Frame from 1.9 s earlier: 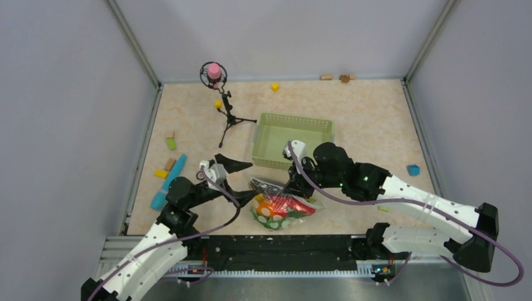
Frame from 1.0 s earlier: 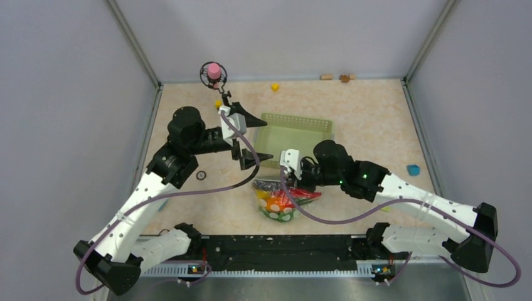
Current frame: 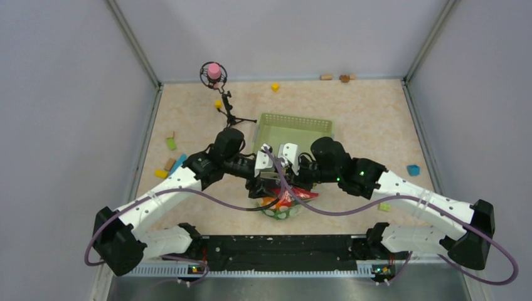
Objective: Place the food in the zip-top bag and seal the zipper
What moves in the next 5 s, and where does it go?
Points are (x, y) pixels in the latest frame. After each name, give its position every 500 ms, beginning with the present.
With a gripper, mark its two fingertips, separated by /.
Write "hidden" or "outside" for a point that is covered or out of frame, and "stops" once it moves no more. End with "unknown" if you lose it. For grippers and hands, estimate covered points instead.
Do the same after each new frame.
clear zip-top bag with toy food: (283, 199) (283, 196) (283, 194) (279, 190) (273, 186) (269, 188) (266, 195) (265, 197) (265, 197) (263, 196) (255, 188)
left gripper: (278, 178)/(274, 195) (278, 177)/(276, 189) (278, 176)/(278, 182) (269, 175)/(268, 181) (258, 174)/(256, 180) (258, 175)/(256, 180) (263, 177)/(261, 181) (264, 177)/(263, 181) (264, 176)/(262, 181) (262, 175)/(260, 179) (254, 167)/(253, 171)
right gripper: (285, 180)/(286, 185) (285, 178)/(286, 183) (285, 177)/(287, 182) (291, 172)/(292, 177) (299, 165)/(300, 170) (289, 168)/(295, 174) (278, 174)/(293, 184) (274, 176)/(289, 187) (270, 178)/(282, 188) (271, 178)/(278, 185) (284, 173)/(288, 181)

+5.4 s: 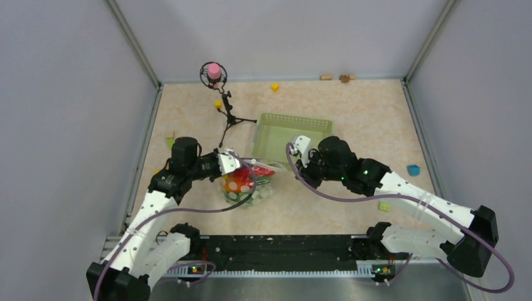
clear zip-top bag with toy food: (248, 180) (246, 184) (245, 188) (243, 189) (248, 189) (244, 183) (240, 175) (237, 178) (239, 184) (240, 188) (242, 189)
left gripper: (247, 160)/(247, 165) (245, 165)/(245, 169) (243, 169)/(243, 173) (241, 171)/(241, 175) (245, 167)/(245, 171) (234, 160)/(233, 164) (231, 157)/(230, 161) (226, 160)/(226, 164) (225, 167)/(225, 171) stops
right gripper: (295, 169)/(297, 177) (278, 170)/(285, 181) (261, 170)/(273, 184) (255, 170)/(266, 179) (259, 169)/(267, 177) (276, 175)/(286, 182) (285, 172)/(288, 187) (283, 173)/(277, 186) (276, 182)/(271, 192) stops

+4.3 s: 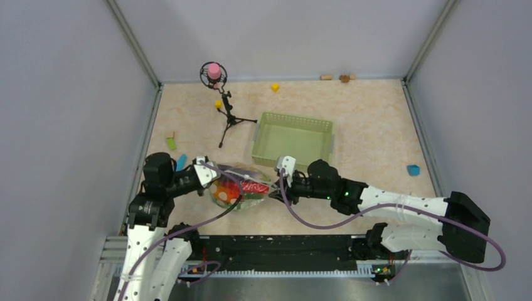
clear zip-top bag with toy food: (239, 187) (241, 189) (243, 190) (245, 191) (244, 191) (242, 189) (238, 187) (243, 186) (266, 189) (282, 192) (279, 194)
left gripper: (225, 170)/(224, 174) (227, 170)/(226, 174) (228, 170)/(227, 174) (230, 170)/(229, 174) (231, 171)/(230, 175) (231, 171)/(230, 175) (229, 168)/(228, 173) (233, 168)/(232, 172) (251, 170)/(249, 174) (264, 172)/(263, 176) (267, 172)/(266, 176)
right gripper: (274, 185)/(269, 195) (275, 182)/(270, 195) (276, 180)/(271, 196) (277, 182)/(272, 197) (276, 186)/(274, 194) (278, 187)/(278, 192) (286, 186)/(288, 194) (294, 181)/(291, 191) (309, 173)/(301, 185) (314, 168)/(306, 181) (297, 173)/(292, 182)

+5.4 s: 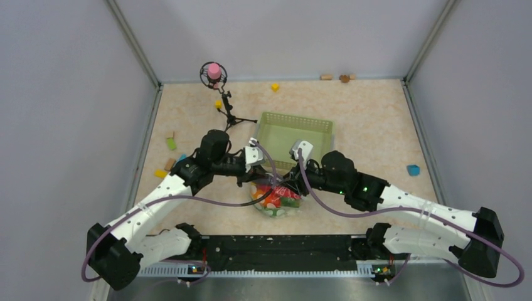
left gripper: (269, 173)/(268, 177) (269, 170)/(267, 175) (269, 167)/(267, 171) (267, 164)/(265, 168) (260, 158)/(258, 162) (256, 160)/(254, 164) (262, 169)/(261, 173) (278, 169)/(270, 176) (295, 159)/(275, 170) (274, 164)/(261, 181) (264, 183)/(254, 198)
right gripper: (284, 176)/(282, 182) (284, 176)/(282, 181) (286, 175)/(283, 181) (286, 174)/(284, 180) (290, 176)/(288, 182) (300, 178)/(293, 188) (304, 173)/(291, 188) (302, 171)/(287, 186) (308, 172)/(291, 185) (303, 157)/(285, 171) (279, 161)/(276, 170)

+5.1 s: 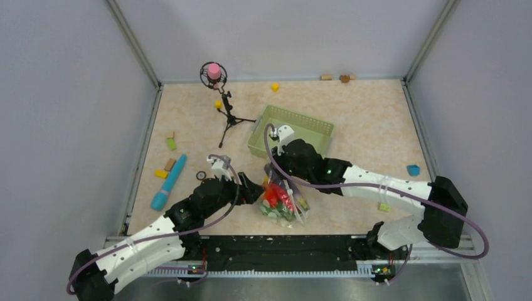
clear zip-top bag with toy food: (283, 198) (288, 191) (297, 186) (303, 183) (303, 182) (304, 180) (300, 183) (294, 190) (288, 197) (287, 198) (285, 194)
green plastic basket: (292, 138) (292, 137) (294, 134) (296, 132) (297, 131) (298, 128) stops
left gripper: (264, 188)/(254, 202) (279, 191)/(271, 210) (292, 193)/(286, 216) (296, 198)/(285, 219) (306, 191)/(299, 215) (309, 177)/(303, 186) (304, 177)/(298, 181) (298, 184)/(292, 190) (292, 190)/(287, 198) (290, 191)/(285, 200) (273, 181)/(268, 200)
right gripper: (272, 164)/(274, 170) (285, 164)/(289, 170) (296, 164)/(301, 170) (299, 158)/(305, 165) (298, 155)/(305, 163) (300, 153)/(307, 160) (299, 156)/(304, 167) (296, 162)/(300, 177) (293, 168)/(296, 187) (291, 183)/(293, 192) (291, 184)/(293, 189)

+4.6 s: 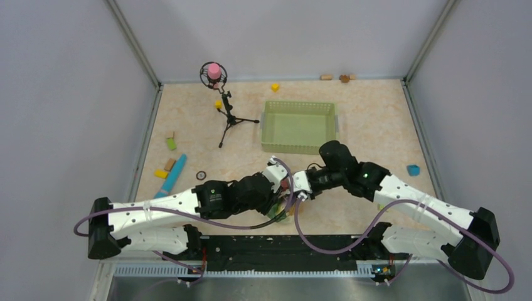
clear zip-top bag with toy food: (287, 198) (284, 193) (286, 185) (292, 190) (297, 183) (294, 187) (292, 188) stops
left gripper: (290, 191)/(285, 200) (270, 180)/(265, 200) (252, 171)/(268, 185) (265, 158)/(280, 186) (289, 130)/(291, 164) (288, 171)/(284, 181) (291, 173)/(286, 179) (291, 174)/(286, 178) (290, 172)/(284, 179) (291, 173)/(285, 180) (288, 168)/(283, 173)
right gripper: (291, 185)/(293, 192) (291, 184)/(293, 189) (290, 171)/(291, 176) (293, 174)/(295, 179) (300, 170)/(301, 175) stops

